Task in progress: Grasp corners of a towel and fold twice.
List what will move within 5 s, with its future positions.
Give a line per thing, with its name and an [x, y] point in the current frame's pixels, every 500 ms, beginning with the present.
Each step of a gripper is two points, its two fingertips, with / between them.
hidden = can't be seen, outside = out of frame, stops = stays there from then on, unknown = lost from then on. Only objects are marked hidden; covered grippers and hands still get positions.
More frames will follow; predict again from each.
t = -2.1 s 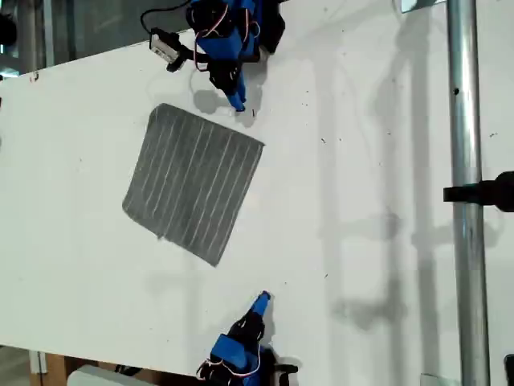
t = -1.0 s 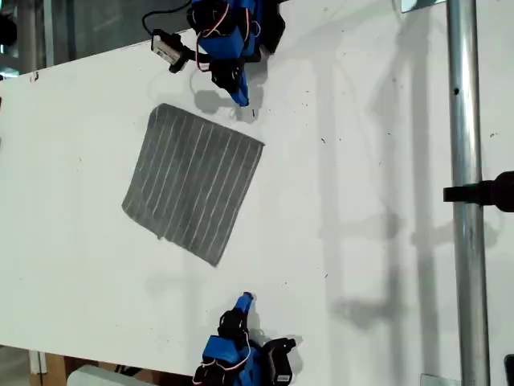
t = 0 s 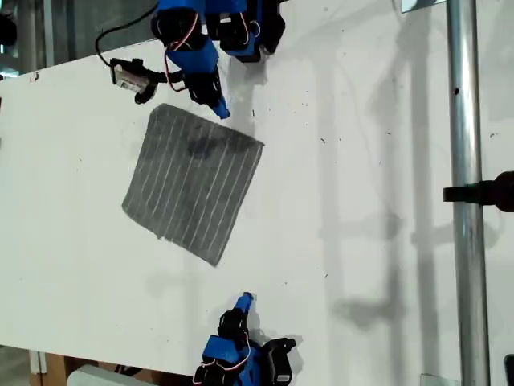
gray striped towel: [193, 183] [193, 183] [193, 183] [191, 182] [189, 181] [190, 181] [190, 181] [191, 181] [191, 181] [190, 182] [213, 188]
robot's left gripper: [249, 295]/[249, 295] [249, 295]/[249, 295] [249, 295]/[249, 295] [249, 295]/[249, 295] [249, 295]/[249, 294] [234, 289]/[234, 289] [198, 272]/[198, 271] [193, 261]/[205, 244] [213, 253]/[223, 238] [214, 249]/[214, 249] [228, 260]/[228, 259]
robot's right gripper: [223, 116]/[223, 116] [213, 137]/[203, 118] [232, 130]/[218, 108] [243, 137]/[231, 119] [240, 145]/[240, 144] [245, 148]/[245, 147] [246, 149]/[246, 148] [246, 143]/[246, 143] [246, 144]/[246, 143] [247, 145]/[247, 145] [265, 152]/[265, 151]

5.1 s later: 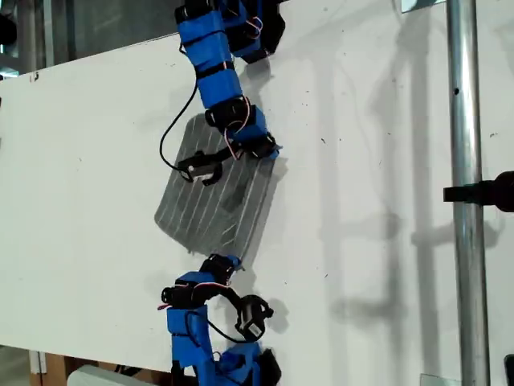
gray striped towel: [216, 189] [221, 195] [224, 201] [215, 197] [206, 193] [206, 193] [206, 196] [206, 196] [206, 196] [207, 191] [209, 187]
robot's left gripper: [232, 264]/[233, 263] [255, 279]/[256, 278] [196, 250]/[196, 249] [160, 241]/[160, 240] [186, 247]/[186, 246] [194, 250]/[197, 244] [181, 270]/[186, 252] [211, 287]/[212, 286] [242, 289]/[242, 289] [248, 289]/[248, 289] [247, 289]/[247, 289]
robot's right gripper: [271, 155]/[271, 155] [289, 164]/[289, 164] [225, 141]/[225, 141] [183, 124]/[183, 123] [222, 132]/[222, 132] [228, 129]/[227, 124] [217, 110]/[216, 95] [229, 108]/[230, 84] [226, 115]/[231, 83] [213, 152]/[222, 131] [213, 147]/[213, 146]

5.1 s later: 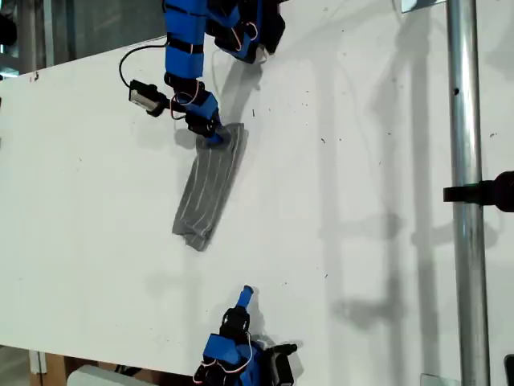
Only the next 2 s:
gray striped towel: [210, 186] [215, 182] [220, 178] stops
robot's right gripper: [215, 139]/[216, 139] [225, 105]/[225, 105] [213, 169]/[213, 168] [178, 195]/[184, 188] [195, 150]/[196, 147]

